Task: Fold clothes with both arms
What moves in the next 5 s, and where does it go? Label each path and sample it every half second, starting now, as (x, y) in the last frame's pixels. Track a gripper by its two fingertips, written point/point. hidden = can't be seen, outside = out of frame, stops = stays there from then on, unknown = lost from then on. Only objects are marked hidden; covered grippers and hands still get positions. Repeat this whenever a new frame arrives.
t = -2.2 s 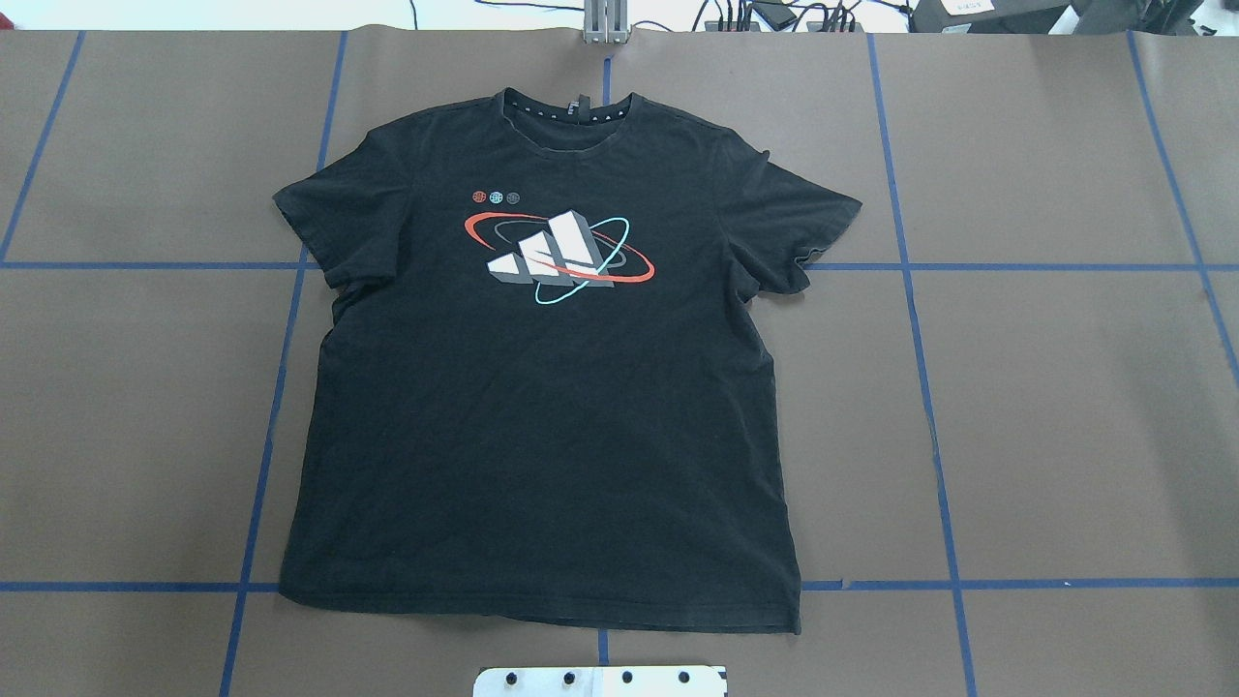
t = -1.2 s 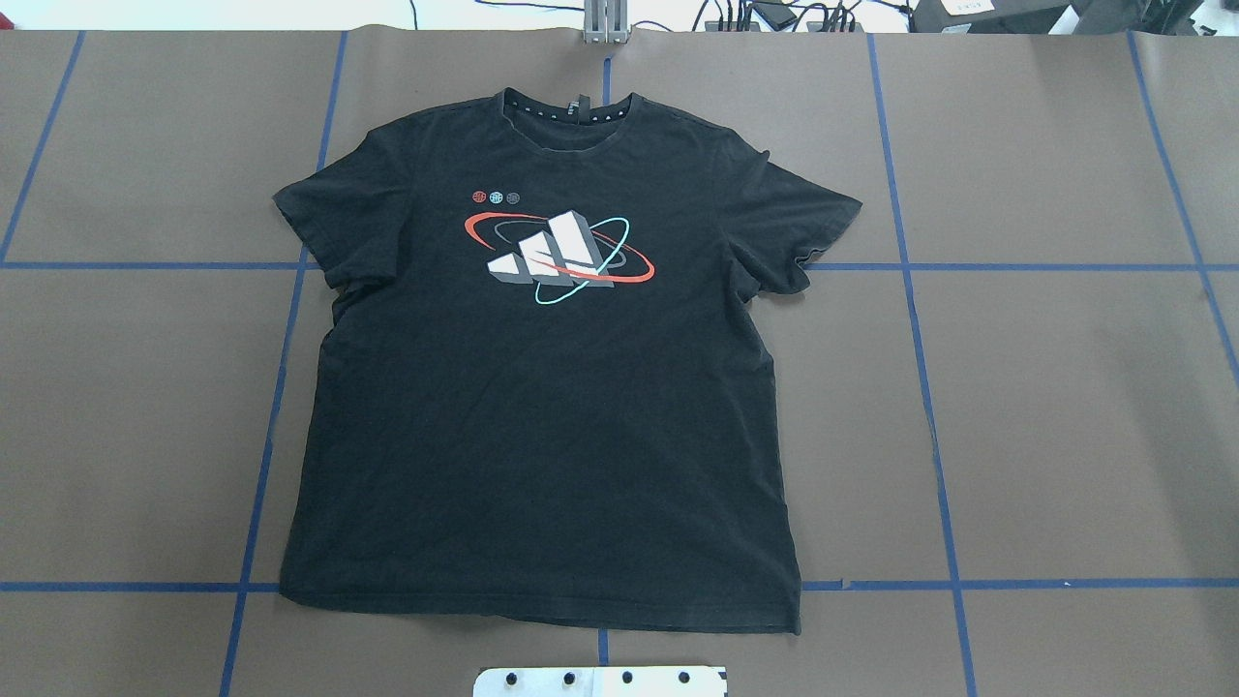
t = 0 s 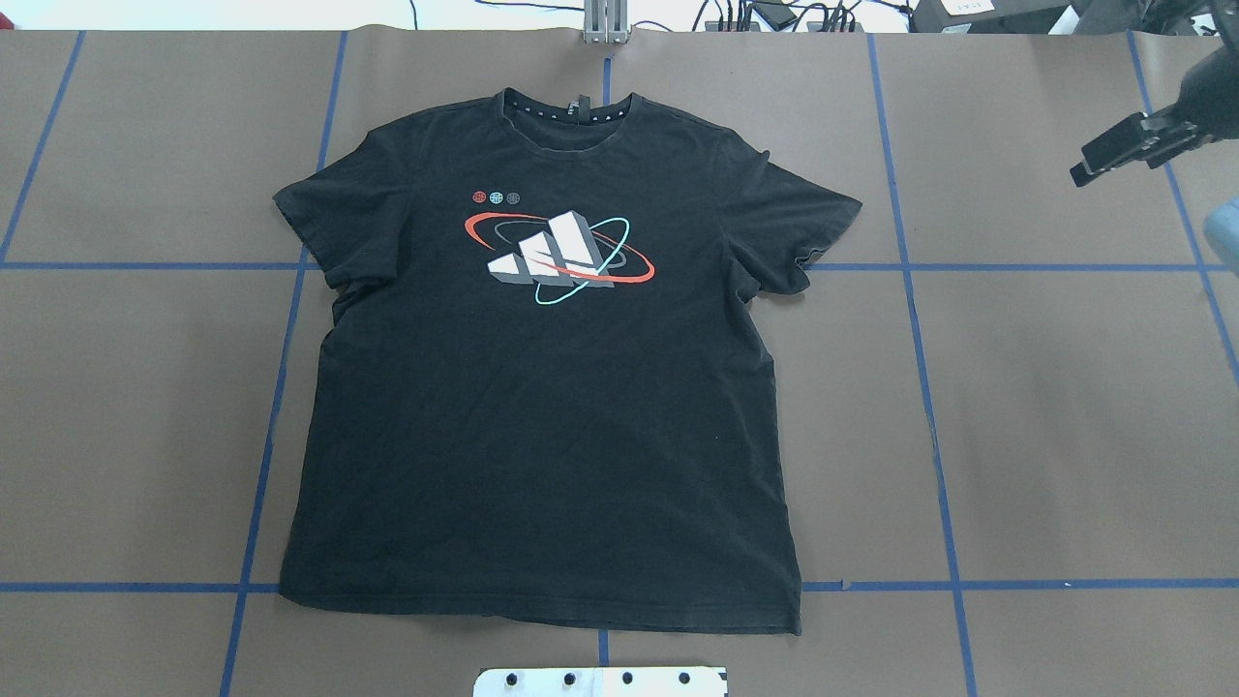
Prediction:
robot's left gripper: outside outside/(27, 144) outside/(55, 159) (3, 137)/(60, 163) stops
robot's right gripper: (1080, 179)/(1148, 161) (950, 151)/(1014, 139) (852, 177)/(910, 172) (821, 193)/(872, 189) (821, 205)/(864, 200) (824, 205)/(854, 202) (835, 196)/(836, 195) (811, 167)/(812, 167) (716, 163)/(716, 163) (651, 173)/(652, 174) (625, 186)/(637, 187)

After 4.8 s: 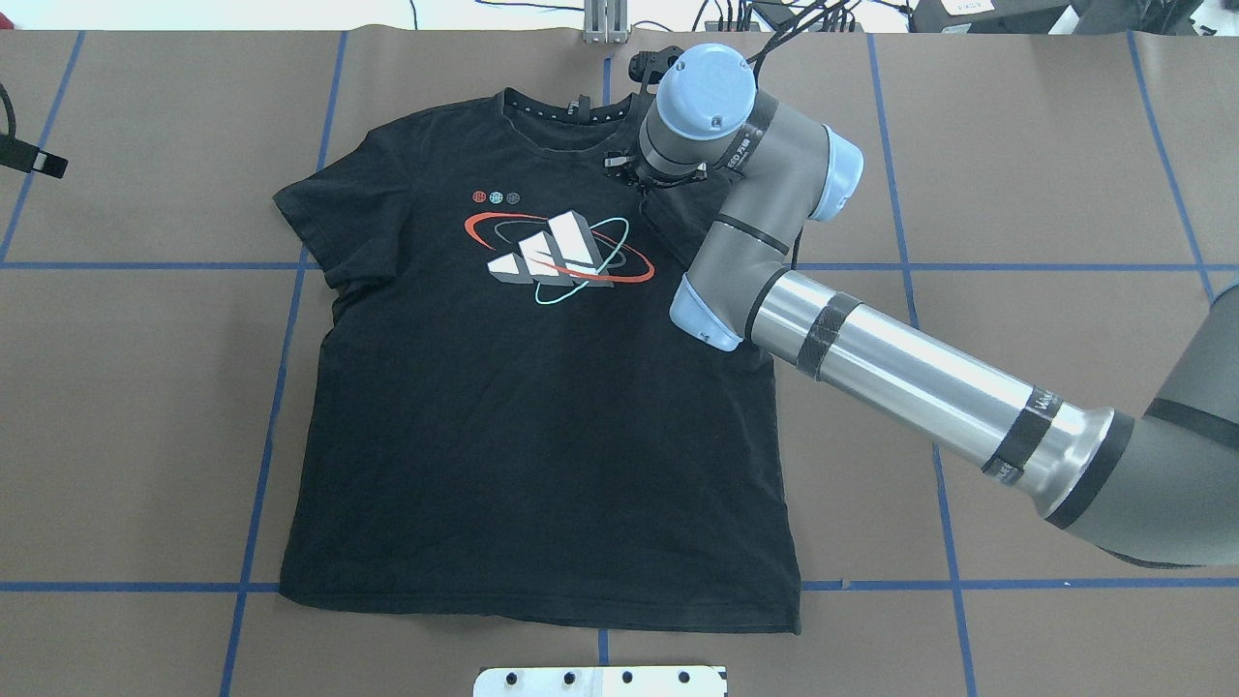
robot's left gripper: (5, 142)/(61, 168) (46, 148)/(104, 170) (137, 160)/(199, 171) (214, 171)/(275, 178) (243, 179)/(293, 186) (257, 186)/(301, 192) (268, 188)/(301, 192) (271, 191)/(299, 194) (285, 193)/(288, 194) (290, 175)/(290, 175) (369, 141)/(370, 141)
robot's right gripper: (641, 183)/(641, 183) (602, 181)/(644, 186) (621, 158)/(690, 160) (741, 164)/(812, 159) (792, 175)/(862, 166) stops

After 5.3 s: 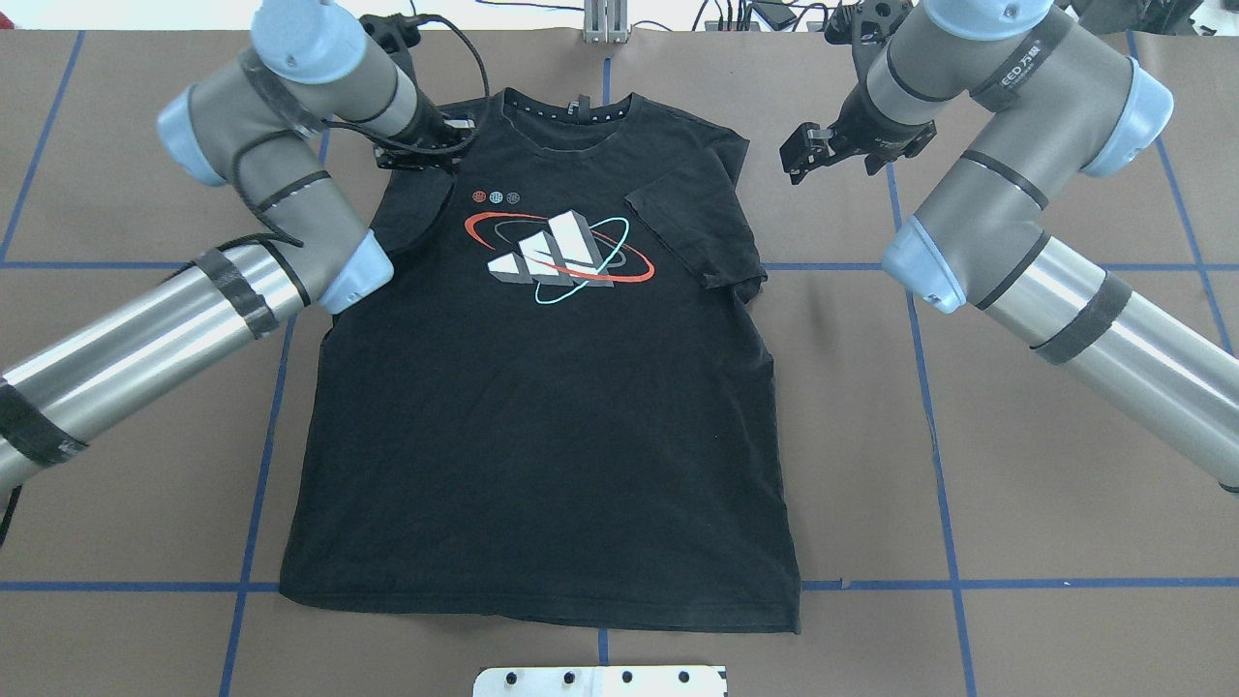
robot's left gripper: (462, 174)/(462, 174) (482, 201)/(507, 194) (430, 206)/(495, 196) (339, 274)/(405, 269) (278, 390)/(346, 392) (248, 498)/(317, 499) (263, 571)/(330, 568) (278, 586)/(328, 583) (285, 588)/(323, 586) (303, 588)/(305, 587) (305, 588)/(306, 588)
robot's right gripper: (794, 177)/(863, 168) (793, 178)/(862, 169) (779, 184)/(849, 179) (767, 295)/(841, 292) (795, 479)/(874, 475) (802, 576)/(884, 572) (800, 583)/(882, 579) (799, 584)/(881, 579) (799, 584)/(881, 579) (799, 585)/(881, 580) (789, 610)/(870, 607)

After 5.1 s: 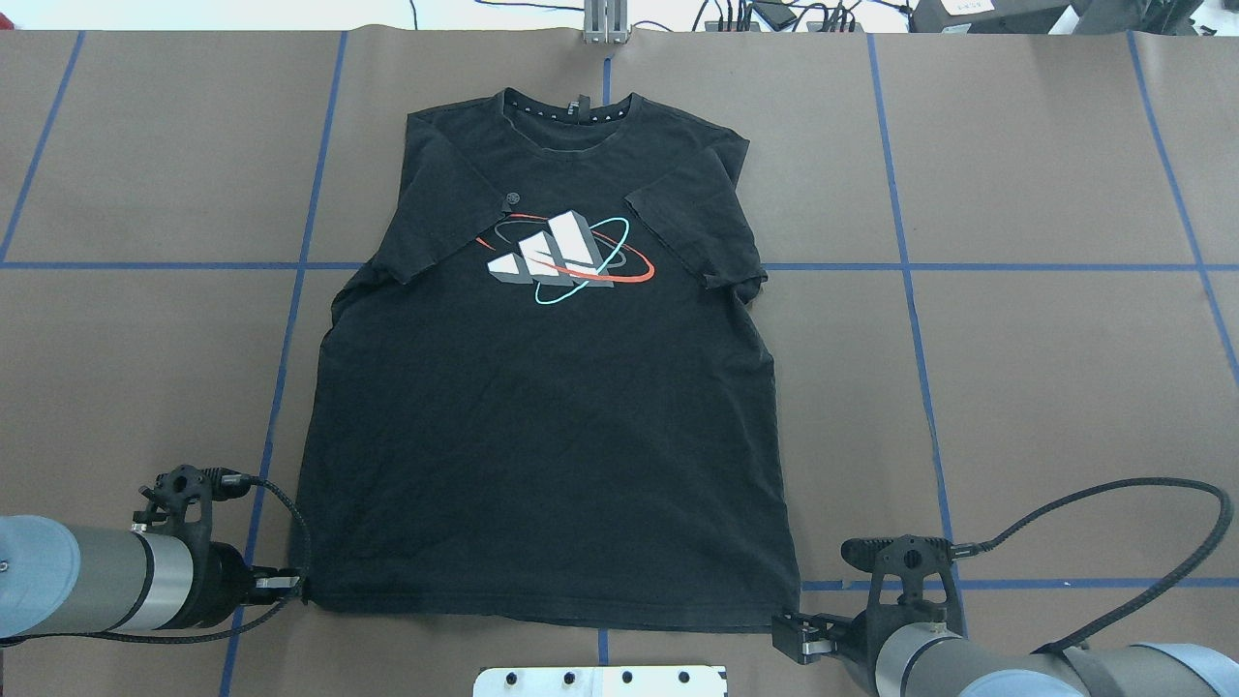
black printed T-shirt: (552, 374) (552, 374) (552, 374) (552, 374) (552, 374) (552, 374) (548, 384) (536, 415) (536, 398) (538, 369) (540, 325)
robot's left gripper: (305, 588)/(307, 588) (306, 588)/(307, 588) (306, 588)/(307, 588) (306, 588)/(307, 588) (305, 588)/(307, 588) (305, 589)/(307, 588) (304, 600)/(306, 600) (268, 658)/(269, 658) (253, 640)/(254, 640) (302, 488)/(304, 488) (313, 344)/(315, 344)
robot's right gripper: (788, 613)/(869, 609) (779, 619)/(851, 616) (773, 617)/(827, 614) (780, 615)/(817, 613) (784, 617)/(818, 615) (797, 616)/(801, 615) (792, 608)/(793, 608) (818, 630)/(819, 630) (825, 621)/(826, 621) (783, 480)/(785, 480) (763, 342)/(764, 342)

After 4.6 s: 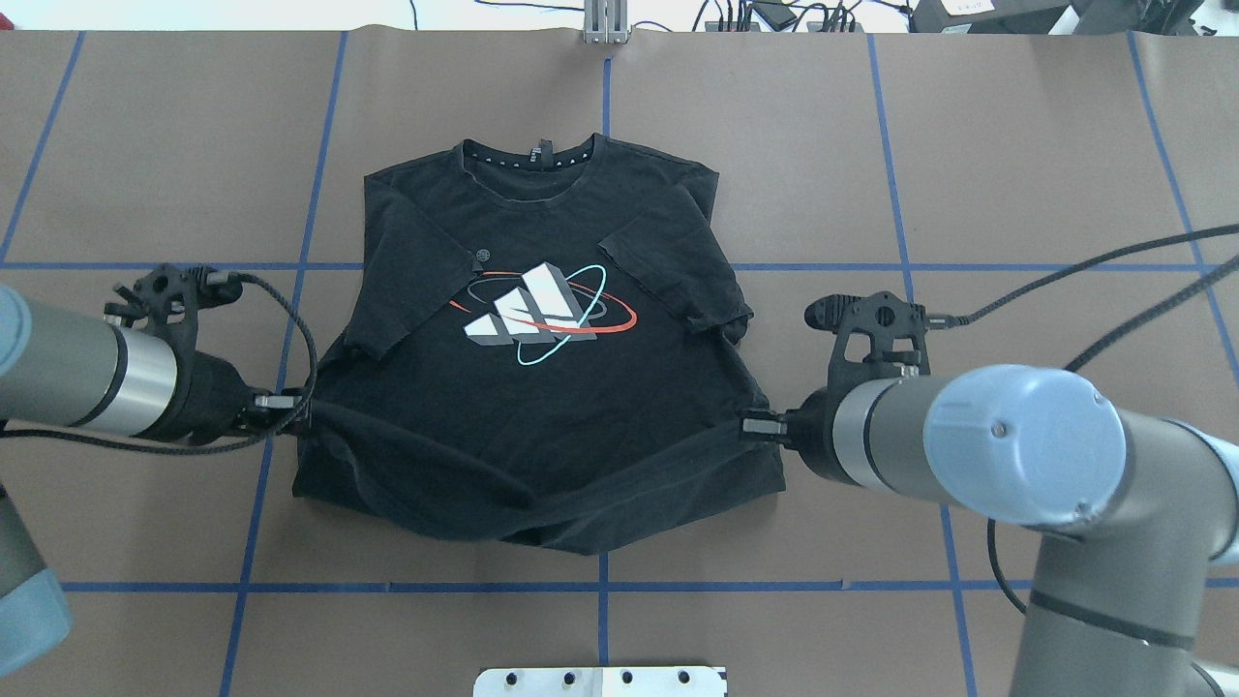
black printed T-shirt: (540, 350) (539, 317) (535, 293) (539, 279) (542, 266) stops
robot's left gripper: (314, 436)/(316, 436) (312, 315)/(314, 315) (304, 240)/(306, 240) (336, 188)/(337, 188) (340, 153)/(342, 153) (344, 139)/(346, 140) (342, 143)/(343, 144) (315, 118)/(335, 124) (250, 125)/(315, 146) (204, 192)/(268, 212) (254, 301)/(310, 313)
robot's right gripper: (772, 437)/(773, 437) (764, 302)/(766, 302) (749, 190)/(751, 190) (735, 136)/(737, 137) (741, 108)/(742, 108) (757, 100)/(759, 100) (758, 124)/(759, 124) (748, 120)/(775, 122) (724, 110)/(793, 116) (719, 134)/(788, 138) (712, 147)/(782, 150)

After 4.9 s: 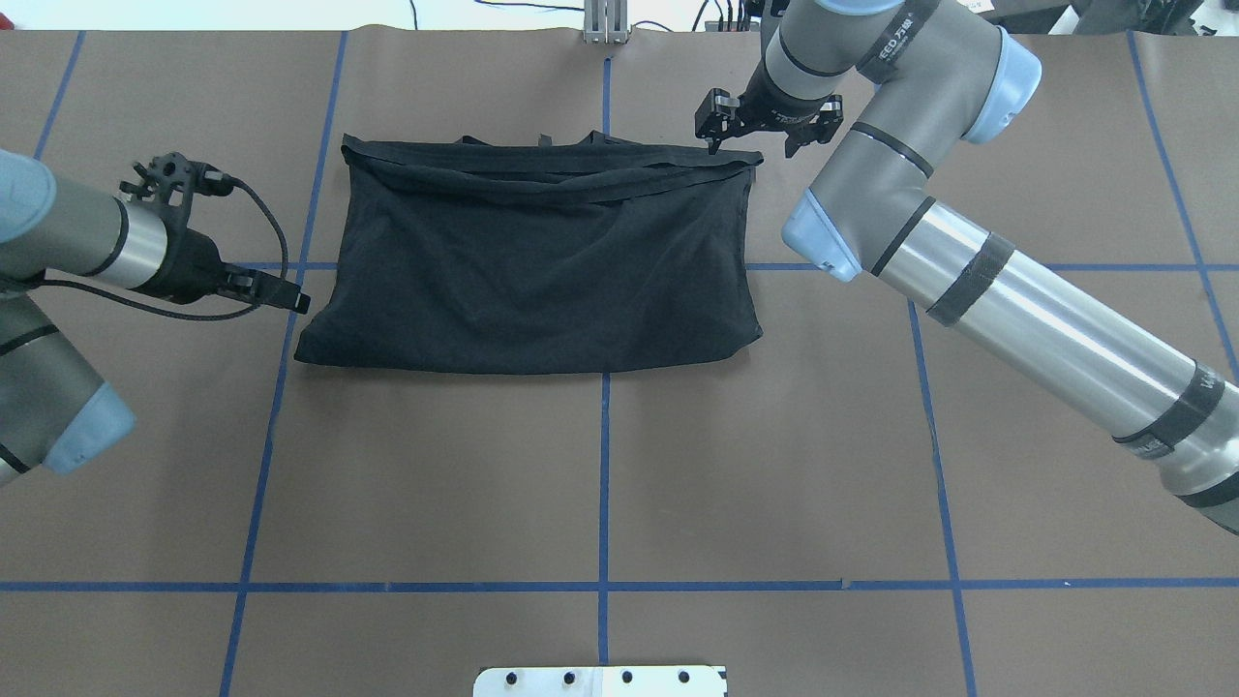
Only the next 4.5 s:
black printed T-shirt: (538, 257) (538, 257) (538, 257) (538, 257) (538, 257) (528, 256) (501, 241) (476, 216) (465, 203) (465, 203)
robot's left gripper: (244, 286)/(301, 299) (281, 336)/(335, 348) (300, 344)/(336, 351) (299, 345)/(334, 353) (320, 351)/(321, 351) (297, 338)/(298, 338) (249, 226)/(250, 226) (262, 114)/(263, 115) (233, 58)/(264, 73) (188, 80)/(246, 108)
robot's right gripper: (713, 146)/(783, 149) (711, 149)/(781, 151) (712, 150)/(782, 153) (711, 152)/(781, 155) (709, 154)/(779, 157) (704, 158)/(774, 161) (697, 165)/(766, 167) (693, 167)/(762, 169) (678, 175)/(747, 175) (615, 171)/(680, 169)

